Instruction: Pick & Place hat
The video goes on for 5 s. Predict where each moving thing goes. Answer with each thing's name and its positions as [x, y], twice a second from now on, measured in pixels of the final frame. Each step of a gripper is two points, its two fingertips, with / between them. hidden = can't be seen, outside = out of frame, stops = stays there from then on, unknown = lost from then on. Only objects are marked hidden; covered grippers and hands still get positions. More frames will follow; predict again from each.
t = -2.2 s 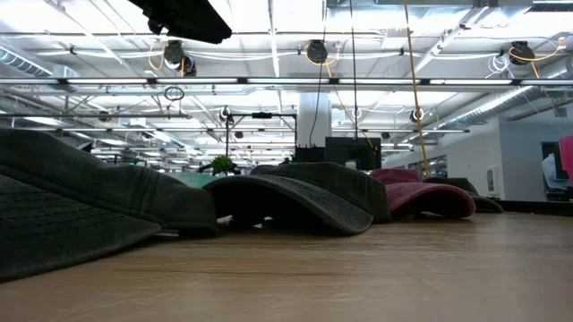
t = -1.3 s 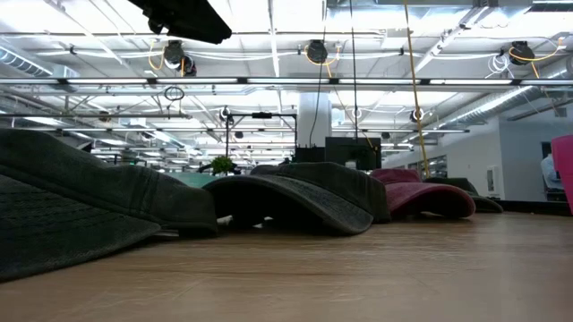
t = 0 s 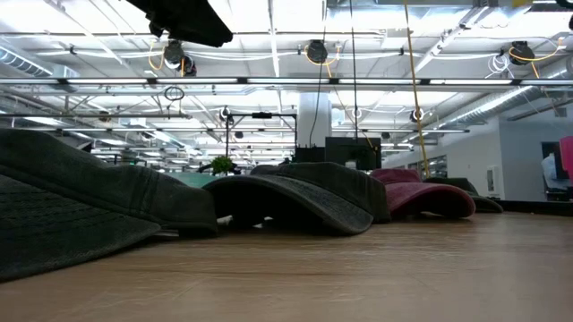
robot's left gripper: [225, 44]/[233, 40] [225, 45]/[234, 42] [226, 47]/[235, 43] [228, 47]/[236, 43] [228, 47]/[236, 43] [223, 51]/[231, 45] [234, 8]/outside stops
robot's right gripper: outside outside outside outside/[472, 36] outside/[457, 4] outside outside outside outside outside [534, 15]/[524, 23]

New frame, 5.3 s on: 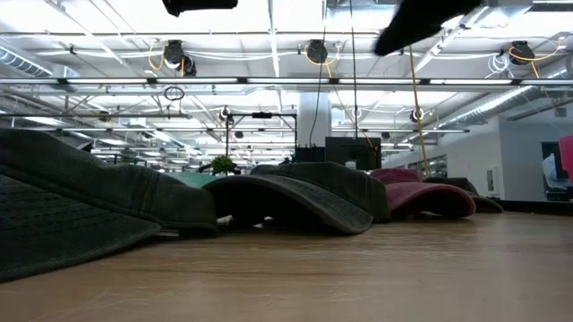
dark gray sun visor: [300, 197] [300, 197] [300, 197] [300, 197] [300, 197] [302, 198] [307, 199] [307, 199] [314, 200] [315, 198] [386, 83]
robot's left gripper: [239, 2]/outside [248, 17]/[250, 5] [262, 3]/outside [262, 6]/outside outside outside outside [233, 1]/outside [237, 8]/outside [238, 13]/outside [236, 17]/[236, 2]
robot's right gripper: [389, 51]/[387, 54] [327, 98]/[326, 101] [338, 113]/[336, 119] [332, 66]/[333, 79] [264, 101]/[271, 108] [279, 143]/[285, 148] [299, 164]/[304, 169] [304, 165]/[310, 173] [317, 179]/[320, 182] [312, 175]/[312, 176] [343, 50]/[342, 52]

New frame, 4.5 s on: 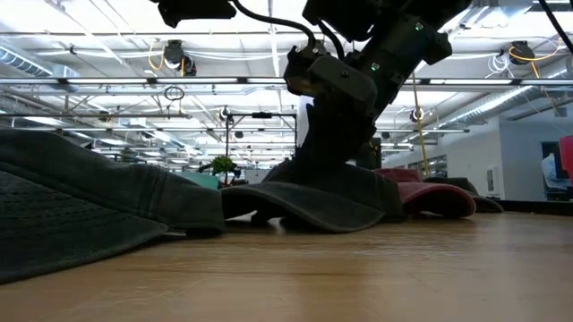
dark gray sun visor: [315, 198] [386, 83] [452, 5] hidden hidden hidden hidden hidden hidden hidden hidden
robot's left gripper: [238, 13]/outside [236, 17]/[236, 2] [236, 17]/[236, 2] [232, 27]/[232, 11] [229, 23]/[229, 4] [227, 13]/outside [227, 13]/outside [227, 13]/outside [227, 13]/outside [229, 8]/outside [229, 7]/outside
robot's right gripper: [312, 175]/[312, 176] [343, 50]/[342, 52] outside outside outside outside outside outside outside outside outside

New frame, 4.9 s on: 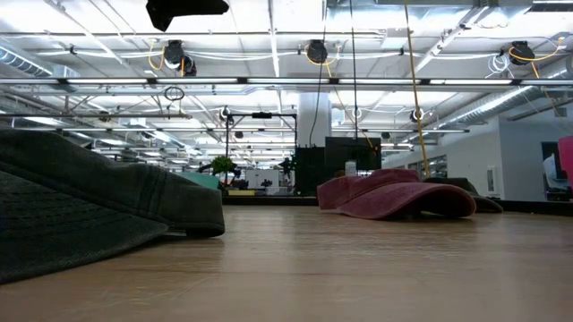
dark gray sun visor: [457, 196] [457, 196] [457, 196] [457, 196] [457, 196] [459, 198] [458, 198] [458, 176] [458, 149] [469, 83] [506, 52]
robot's left gripper: [229, 7]/outside [226, 11]/outside [222, 14]/outside [229, 34]/[226, 24] [234, 38]/[236, 31] [226, 29]/[230, 24] [231, 47]/[234, 41] [230, 47]/[234, 41] [231, 47]/[234, 40] [239, 66]/[245, 59] [239, 56]/[242, 46]
robot's right gripper: outside outside/[440, 16] [412, 104]/[411, 106] [421, 138]/[424, 137] [439, 159]/[441, 156] [443, 179]/[444, 175] [442, 176]/[442, 174] [439, 157]/[439, 157] [450, 126]/[450, 126] [439, 46]/[439, 46] outside

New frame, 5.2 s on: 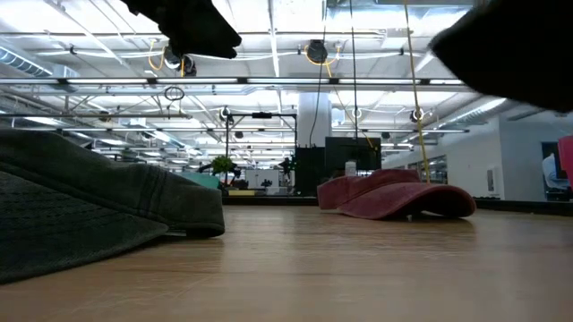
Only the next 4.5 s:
dark gray sun visor: [526, 50] [557, 16] hidden hidden hidden hidden hidden hidden [557, 110] [557, 111]
pink plastic bin: [568, 166] [568, 166] [568, 166] [568, 166] [568, 166] [555, 181] [546, 186] [540, 185] stops

